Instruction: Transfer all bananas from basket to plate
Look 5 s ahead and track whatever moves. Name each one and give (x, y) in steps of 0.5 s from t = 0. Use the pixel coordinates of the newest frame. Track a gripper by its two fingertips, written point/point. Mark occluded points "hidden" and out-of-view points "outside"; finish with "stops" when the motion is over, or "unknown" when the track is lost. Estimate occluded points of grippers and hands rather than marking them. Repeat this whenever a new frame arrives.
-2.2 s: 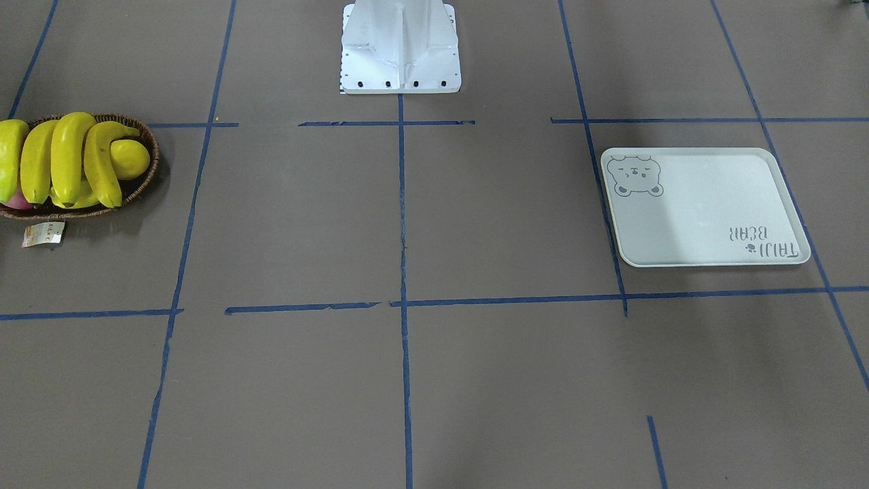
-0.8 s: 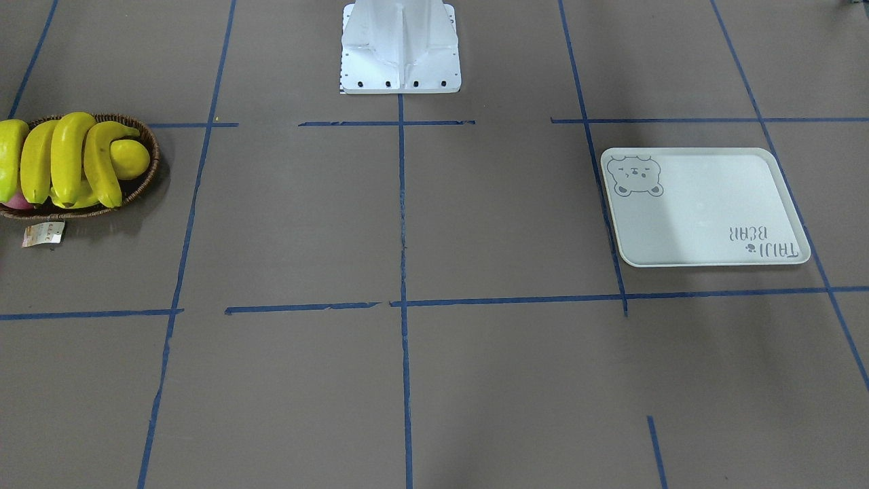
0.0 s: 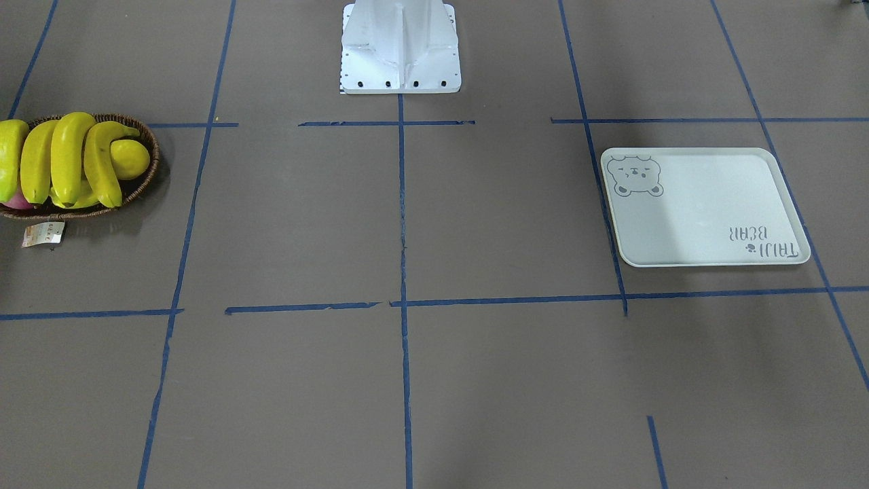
robot's right gripper: outside outside outside outside outside (13, 120)/outside (18, 123)/outside (26, 128)/outside (26, 135)/outside (23, 138)/outside (19, 138)/outside

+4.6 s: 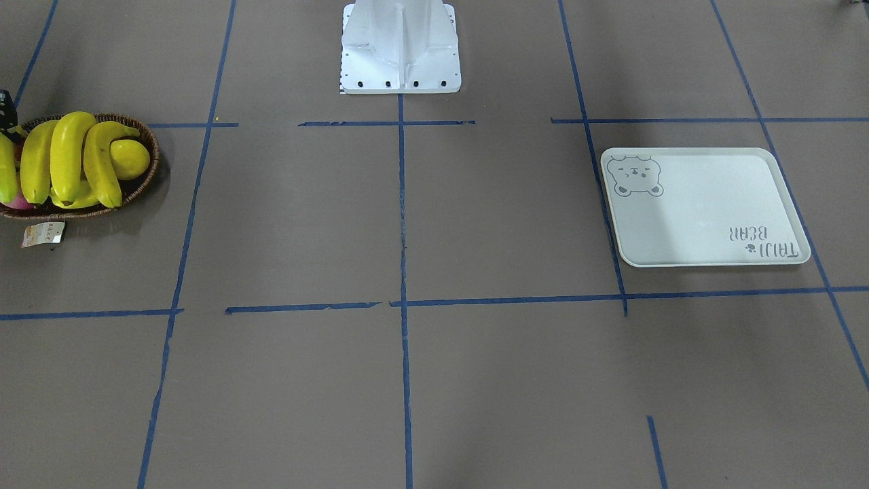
greenish-yellow banana: (5, 164) (4, 147) (2, 129) (2, 149) (3, 182) (43, 205) (207, 193) (313, 153) (359, 124) (379, 110) (393, 100)
robot's left gripper: outside outside outside outside outside outside (830, 209)/(791, 200) (670, 226)/(638, 218) (528, 178)/(497, 165) (456, 130)/(421, 110) (420, 110)/(385, 88)
robot's right gripper: (21, 139)/outside (17, 135)/outside outside outside outside (65, 197)/(41, 204) (236, 163)/(214, 168) (335, 127)/(315, 132) (376, 96)/(358, 104) (399, 77)/(382, 88) (404, 71)/(387, 83)

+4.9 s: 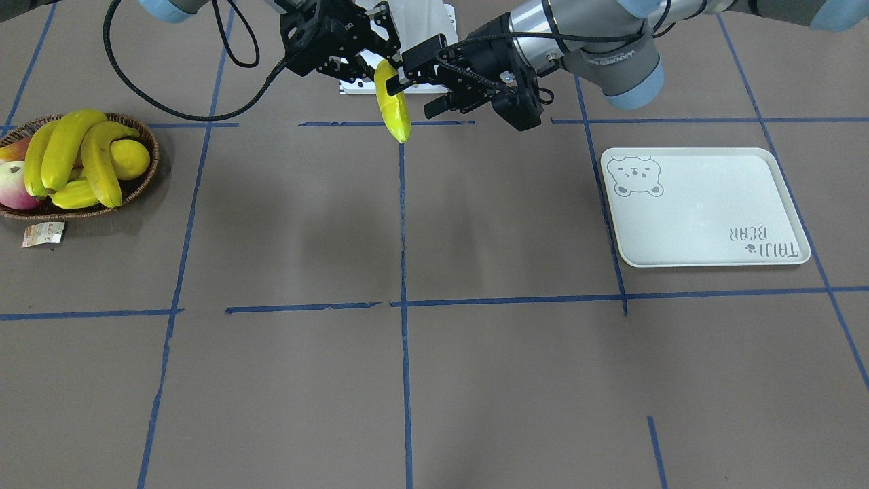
greenish-yellow banana: (392, 101) (393, 98) (394, 96) (399, 98) (416, 119) (434, 140) (510, 160) (616, 179) (709, 196) (729, 197) (749, 199)
robot's left gripper: (423, 112)/(388, 90) (411, 106)/(377, 84) (402, 103)/(374, 85) (393, 93)/(378, 83) (394, 95)/(380, 85) (417, 130)/(403, 125) (503, 175)/(488, 175) (629, 194)/(615, 196) (712, 202)/(696, 204) (740, 204)/(724, 208) (756, 205)/(741, 209)
robot's right gripper: (403, 72)/(387, 84) (406, 67)/(389, 80) (406, 66)/(389, 79) (406, 67)/(389, 80) (413, 48)/(372, 80) (404, 34)/(362, 68) (370, 58)/(328, 86) (320, 97)/(277, 117) (292, 116)/(248, 132) (287, 120)/(243, 136) (284, 123)/(240, 138)

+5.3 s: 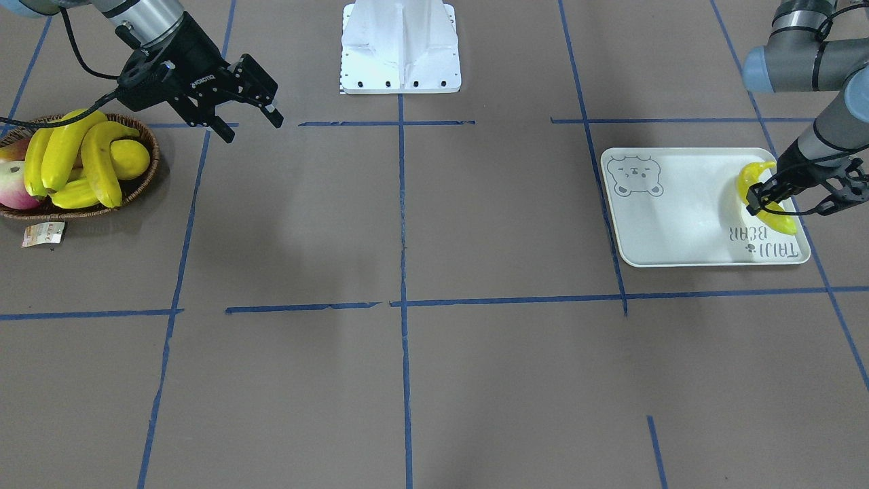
large yellow banana: (65, 145) (65, 145) (65, 145) (65, 145) (65, 145) (65, 145) (65, 145) (65, 145) (63, 140) (60, 135) (48, 127)
robot's left gripper: (766, 206)/(750, 211) (784, 204)/(752, 215) (795, 202)/(755, 215) (792, 203)/(751, 214) (789, 205)/(748, 215) (787, 203)/(745, 213) (779, 199)/(738, 208) stops
robot's right gripper: (279, 126)/(234, 140) (232, 141)/(186, 151) (139, 148)/(89, 155) (59, 136)/(5, 142) (76, 125)/(25, 131) (90, 125)/(47, 129) (86, 125)/(51, 128) (91, 125)/(56, 129) (87, 127)/(62, 129) (83, 123)/(61, 125) (71, 105)/(49, 108)

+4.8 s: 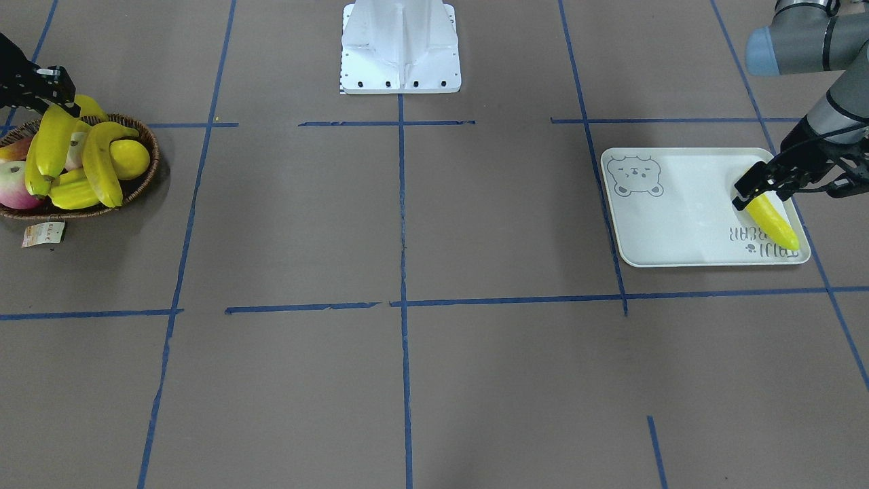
large yellow banana: (58, 132) (37, 122) (57, 118) (167, 124) (278, 131) (369, 133) (393, 120) (403, 112) (407, 110) stops
robot's left gripper: (778, 198)/(737, 206) (778, 198)/(737, 206) (775, 198)/(734, 206) (743, 212)/(702, 215) (620, 213)/(581, 208) (505, 181)/(473, 170) (443, 143)/(409, 124) (424, 128)/(390, 106) (420, 126)/(387, 107) (414, 125)/(388, 109) (408, 123)/(394, 116)
robot's right gripper: (78, 113)/(57, 116) (55, 93)/(32, 97) (72, 108)/(46, 113) (206, 138)/(181, 147) (329, 123)/(307, 133) (384, 106)/(363, 117) (402, 94)/(382, 106) (413, 83)/(393, 96) (414, 81)/(394, 94) (415, 80)/(395, 93) (419, 75)/(390, 94)

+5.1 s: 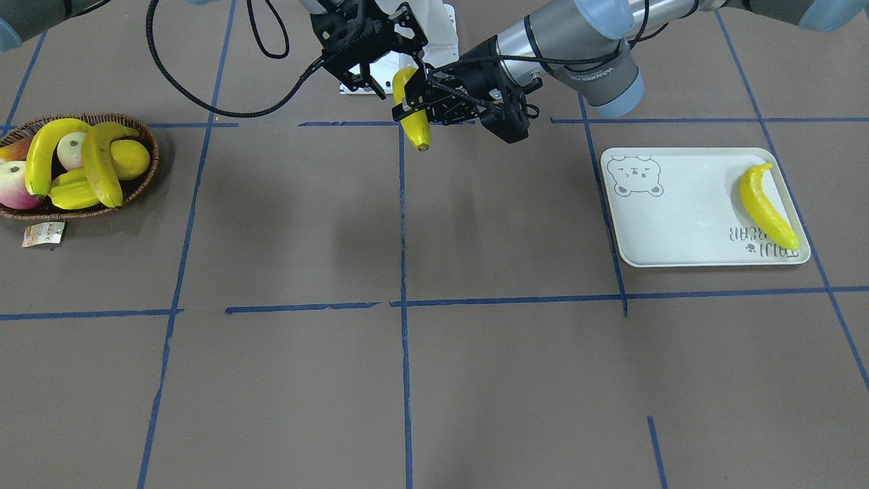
large yellow banana: (411, 109) (453, 137) (512, 160) (608, 174) (704, 187) (724, 197) (724, 206) stops
robot's left gripper: (408, 123)/(394, 116) (422, 137)/(407, 131) (526, 188)/(513, 189) (687, 206)/(673, 208) (727, 205)/(713, 210) (737, 209)/(723, 215) (745, 206)/(717, 217) (737, 193)/(700, 203) (721, 179)/(682, 186) stops
robot's right gripper: (421, 73)/(388, 94) (425, 66)/(379, 94) (403, 81)/(356, 106) (367, 113)/(319, 131) (352, 125)/(303, 141) (344, 128)/(295, 143) (320, 134)/(270, 147) (235, 141)/(183, 150) (130, 136)/(74, 141) (108, 135)/(53, 138) (118, 131)/(65, 138)

